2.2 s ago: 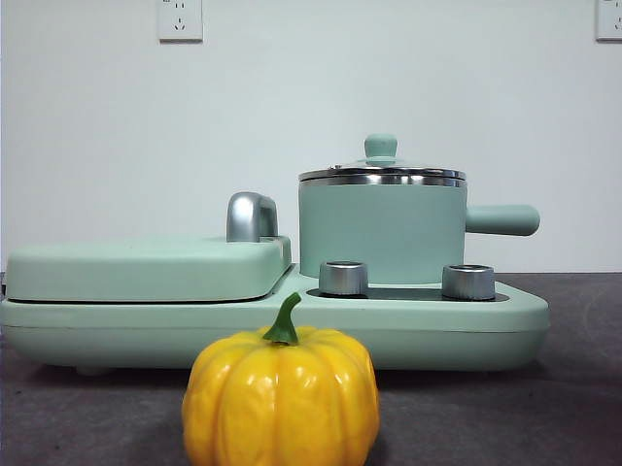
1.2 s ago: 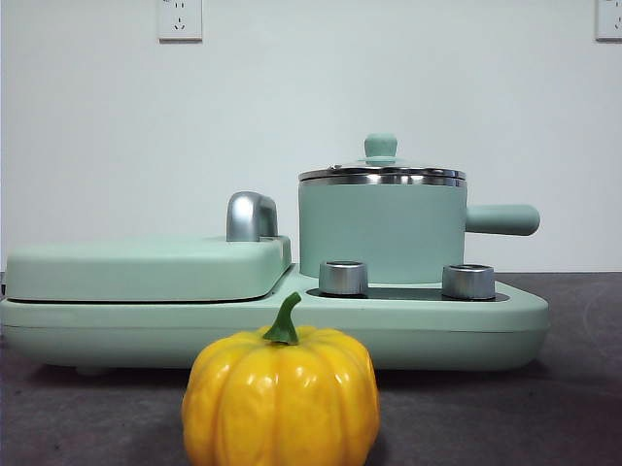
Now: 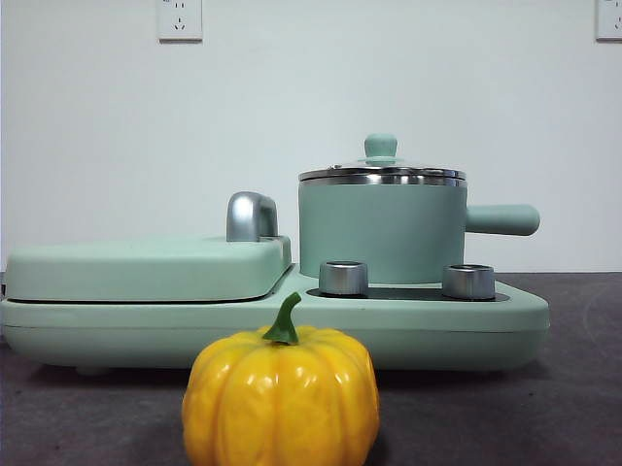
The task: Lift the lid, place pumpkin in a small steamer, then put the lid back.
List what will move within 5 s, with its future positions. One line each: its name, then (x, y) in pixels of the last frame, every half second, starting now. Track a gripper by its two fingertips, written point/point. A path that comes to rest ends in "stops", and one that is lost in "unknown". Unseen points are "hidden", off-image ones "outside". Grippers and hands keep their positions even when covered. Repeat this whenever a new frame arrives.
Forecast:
glass lid with green knob: (382, 166) (382, 166) (382, 166) (382, 166) (382, 166) (382, 166) (382, 166) (383, 166) (383, 166) (379, 149) (339, 117)
left gripper: outside (75, 46)/(71, 52) (134, 53)/(113, 65) (185, 41)/(157, 57) (273, 63)/(245, 78) (353, 103)/(325, 115) (393, 131)/(366, 140) (400, 144)/(380, 150) (399, 145)/(383, 150) (395, 123)/(378, 129) (357, 87)/(341, 95)
right gripper: outside (588, 60)/(598, 65) (562, 68)/(597, 74) (560, 67)/(601, 74) (560, 67)/(601, 74) (560, 67)/(601, 74) (560, 67)/(601, 74) (560, 67)/(601, 74) (560, 67)/(601, 74) (560, 67)/(601, 74) (552, 66)/(592, 75)

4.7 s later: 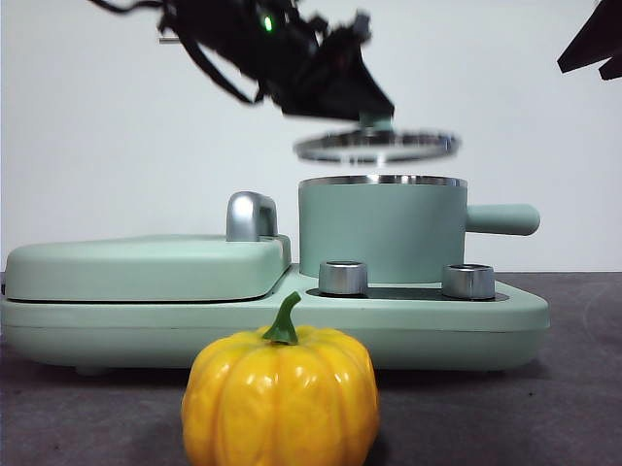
glass lid with green knob: (377, 142) (323, 107) (260, 91) (200, 97) (155, 83) (114, 80) (98, 85) stops
yellow pumpkin: (281, 401) (281, 401) (281, 401) (281, 401) (281, 401) (281, 401) (281, 401) (284, 402) (311, 406) (362, 244) (416, 75)
left gripper: (393, 113)/(376, 119) (341, 75)/(325, 84) (282, 59)/(266, 69) (225, 68)/(210, 77) (183, 53)/(166, 63) (146, 50)/(127, 59) (129, 54)/(110, 64) stops
right gripper: (560, 67)/(601, 74) (548, 66)/(588, 75) (523, 61)/(559, 74) (461, 64)/(490, 86) (386, 130)/(410, 147) (332, 241)/(348, 247) (289, 326)/(313, 313) (277, 405)/(310, 368) (302, 408)/(354, 373) (340, 205)/(421, 213) (388, 35)/(474, 58)

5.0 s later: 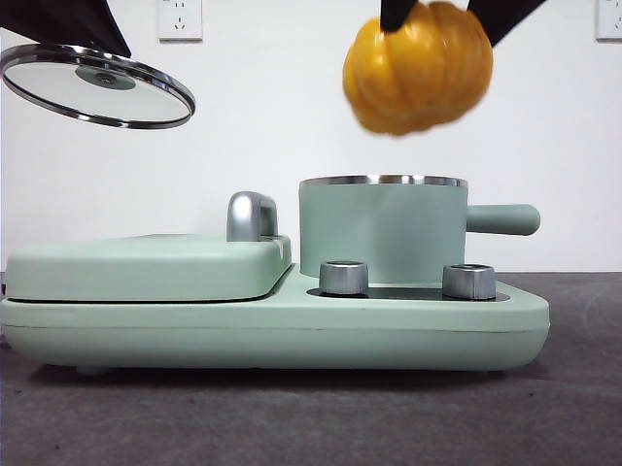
glass lid with green knob: (98, 85) (98, 85) (98, 85) (99, 83) (100, 82) (100, 82) (100, 82) (100, 82) (123, 78) (178, 65) (263, 74)
yellow pumpkin: (418, 68) (407, 90) (384, 134) hidden hidden hidden hidden hidden hidden hidden hidden
left gripper: (129, 55)/(110, 64) (129, 55)/(110, 64) (129, 55)/(110, 64) (131, 52)/(112, 62) (132, 50)/(113, 60) (132, 50)/(113, 60) (132, 50)/(113, 60) (132, 50)/(113, 60) (154, 44)/(135, 55) (204, 30)/(187, 41) (284, 38)/(267, 47)
right gripper: (390, 28)/(476, 51) (381, 65)/(452, 77) (358, 122)/(418, 123) (352, 186)/(410, 187) (345, 226)/(402, 228) (341, 183)/(396, 186) (354, 100)/(406, 107) (394, 83)/(450, 93) (469, 109)/(529, 120) (562, 89)/(605, 108) outside

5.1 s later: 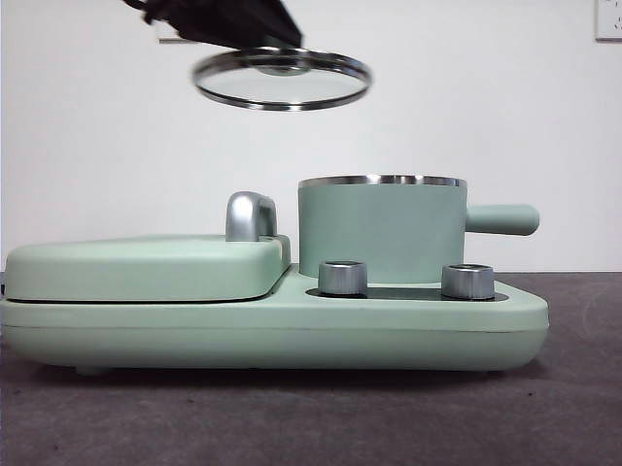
glass lid with green knob: (282, 77) (335, 112) (368, 136) (381, 159) (383, 161) stops
left gripper: (301, 41)/(285, 49) (351, 78)/(335, 87) (382, 103)/(365, 113) (395, 133)/(379, 142) (399, 136)/(382, 144) (400, 139)/(379, 147) (400, 129)/(363, 143) (326, 104)/(282, 129) (206, 90)/(156, 123) (133, 96)/(98, 120) (103, 100)/(94, 108)
right gripper: outside outside outside outside outside outside outside (552, 83)/(616, 93) (504, 87)/(567, 98) (478, 89)/(523, 98) (492, 87)/(503, 90)

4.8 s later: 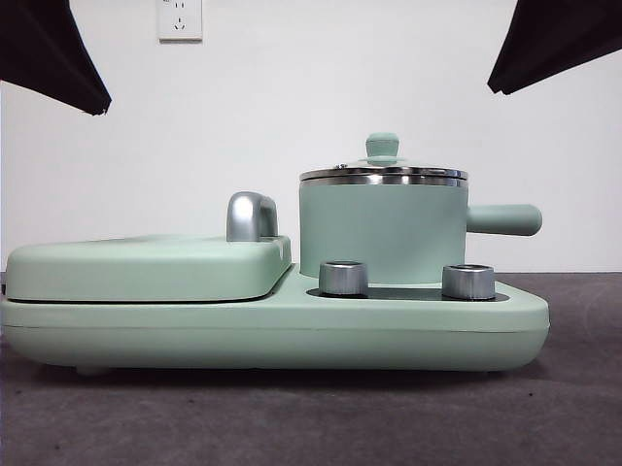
left gripper: (109, 103)/(99, 112) (94, 94)/(86, 102) (85, 88)/(78, 95) outside outside outside outside outside outside outside outside
right gripper: (492, 88)/(504, 91) (491, 85)/(501, 88) (491, 83)/(499, 85) (491, 83)/(499, 85) (491, 83)/(499, 85) (494, 82)/(502, 85) (506, 80)/(514, 83) outside outside outside outside

